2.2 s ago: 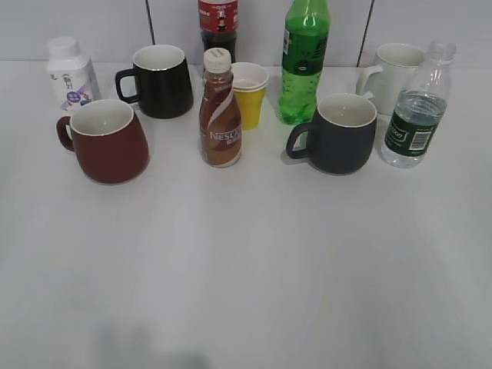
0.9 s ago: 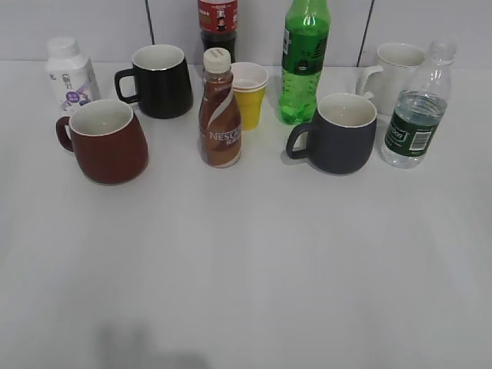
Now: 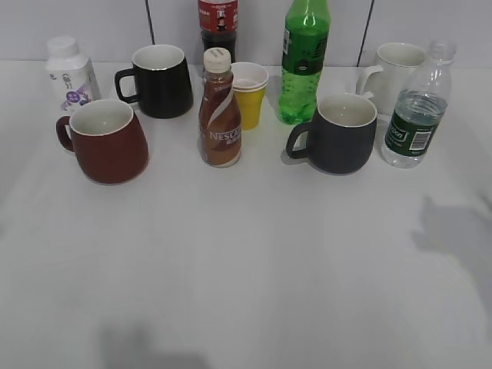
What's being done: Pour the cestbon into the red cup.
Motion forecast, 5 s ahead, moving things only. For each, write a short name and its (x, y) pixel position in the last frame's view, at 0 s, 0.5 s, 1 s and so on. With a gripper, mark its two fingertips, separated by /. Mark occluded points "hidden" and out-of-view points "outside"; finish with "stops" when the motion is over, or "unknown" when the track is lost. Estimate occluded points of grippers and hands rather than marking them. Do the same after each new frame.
red mug: (106, 141) (106, 141) (106, 141) (105, 141) (110, 136) (117, 134) (123, 137) (126, 137) (127, 136) (125, 133) (124, 130)
robot's left gripper: outside outside/(17, 134) (39, 138)/(61, 141) (51, 129)/(72, 133) (66, 121)/(86, 126) (89, 121)/(107, 129) (91, 120)/(108, 128) (95, 121)/(107, 126) (98, 118)/(102, 120) (95, 113)/(98, 115) (90, 104)/(93, 105)
robot's right gripper: outside outside (475, 74)/outside (476, 74)/outside (476, 73)/outside (476, 73)/outside (476, 73)/outside (476, 73)/outside (473, 77)/outside (438, 103)/(485, 100) (408, 127)/(449, 125)

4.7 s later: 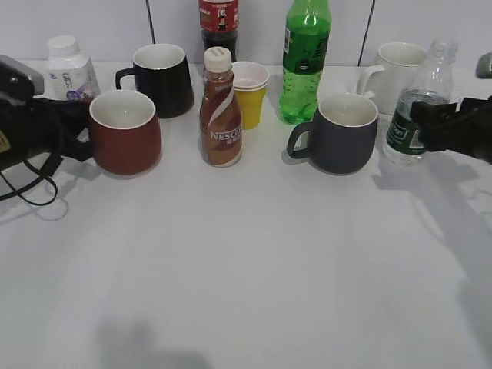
red mug: (124, 131) (123, 129) (123, 127) (134, 138) (153, 157) (172, 176) (203, 190) (244, 188) (267, 191) (268, 188) (269, 187)
clear water bottle with green label: (417, 109) (419, 108) (421, 106) (430, 106) (442, 108) (455, 110) (402, 114) (367, 105) (364, 108) (365, 105) (361, 97)
robot's left gripper: (92, 108)/(95, 110) (90, 104)/(93, 106) (90, 104)/(93, 106) (101, 112)/(104, 114) (94, 119)/(97, 121) (131, 134)/(134, 137) (176, 154)/(179, 156) (218, 148)/(220, 151) (242, 147)/(244, 150) (242, 143)/(245, 146) (246, 139)/(248, 142)
robot's right gripper: (422, 111)/(466, 108) (401, 133)/(441, 131) (392, 129)/(432, 126) (396, 103)/(427, 100) (400, 109)/(431, 107) (419, 137)/(455, 131) (360, 134)/(392, 111) (330, 118)/(355, 83) (338, 122)/(354, 82) (340, 118)/(350, 76) (338, 102)/(346, 59)

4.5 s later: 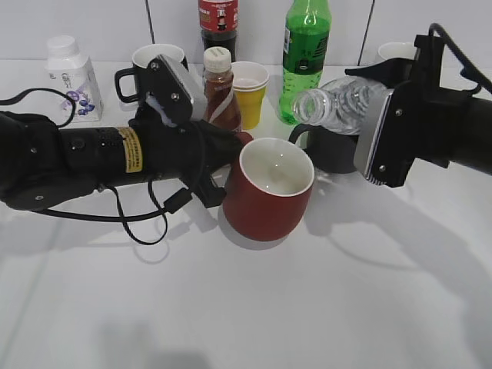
red mug: (268, 188) (269, 187) (270, 186) (271, 187) (271, 192) (270, 195) (270, 195) (270, 190) (270, 181) (270, 172) (269, 147)
clear water bottle with green label: (365, 105) (361, 97) (357, 89) (354, 87) (351, 89) (350, 90) (349, 85) (351, 78) (355, 73) (359, 68) (362, 46)
robot's left gripper: (242, 143)/(245, 146) (246, 139)/(248, 142) (246, 139)/(248, 142) (246, 140)/(249, 144) (249, 146)/(251, 149) (248, 146)/(251, 149) (248, 146)/(250, 150) (248, 147)/(250, 150) (246, 143)/(249, 146) (242, 130)/(244, 133) (236, 109)/(239, 112)
robot's right gripper: (340, 119)/(350, 77) (338, 102)/(346, 59) (334, 93)/(340, 49) (334, 91)/(338, 48) (335, 91)/(337, 48) (336, 90)/(336, 49) (336, 83)/(336, 42) (337, 79)/(336, 38) (342, 81)/(343, 40) (339, 78)/(349, 34) (337, 57)/(355, 11)

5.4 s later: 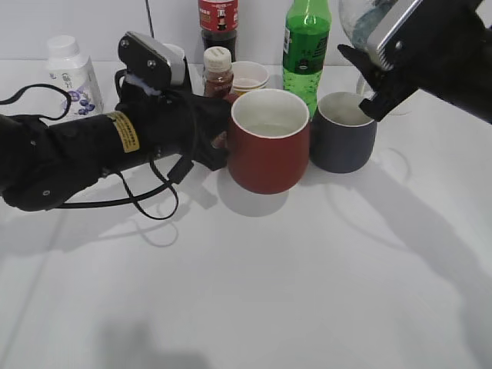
red mug: (268, 141) (208, 133) (151, 124) (96, 115) (108, 124) (115, 132) (117, 133) (119, 133) stops
clear water bottle with green label: (377, 30) (409, 72) (439, 81) (468, 91) (448, 100) (440, 113) (442, 115) (443, 118) (444, 122) stops
robot's left gripper: (233, 107)/(236, 110) (174, 106)/(177, 108) (103, 110)/(106, 111) (55, 107)/(59, 108) (72, 119)/(76, 120) (78, 120)/(81, 121) (79, 118)/(90, 120) (73, 121)/(87, 123) (68, 120)/(90, 124) (58, 113)/(82, 119) (28, 122)/(54, 130)
robot's right gripper: (347, 49)/(378, 12) (372, 85)/(409, 68) (419, 101)/(460, 96) (436, 98)/(478, 94) (418, 107)/(457, 102) (413, 120)/(451, 117) (415, 118)/(453, 115) (417, 128)/(455, 125) (413, 127)/(460, 125) (414, 130)/(464, 129) (418, 142)/(469, 141)

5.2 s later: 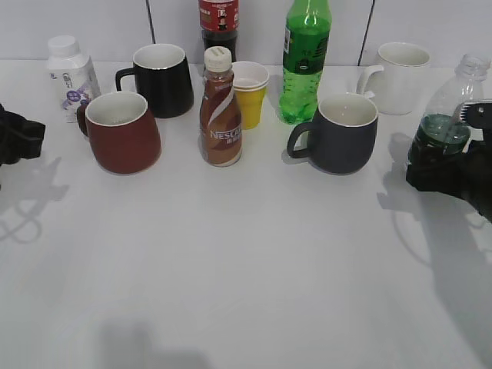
robot's left gripper: (12, 124)/(40, 131) outside/(15, 134) outside outside stops
robot's right gripper: (423, 151)/(474, 150) (417, 183)/(467, 183) (438, 181)/(490, 179) outside outside stops

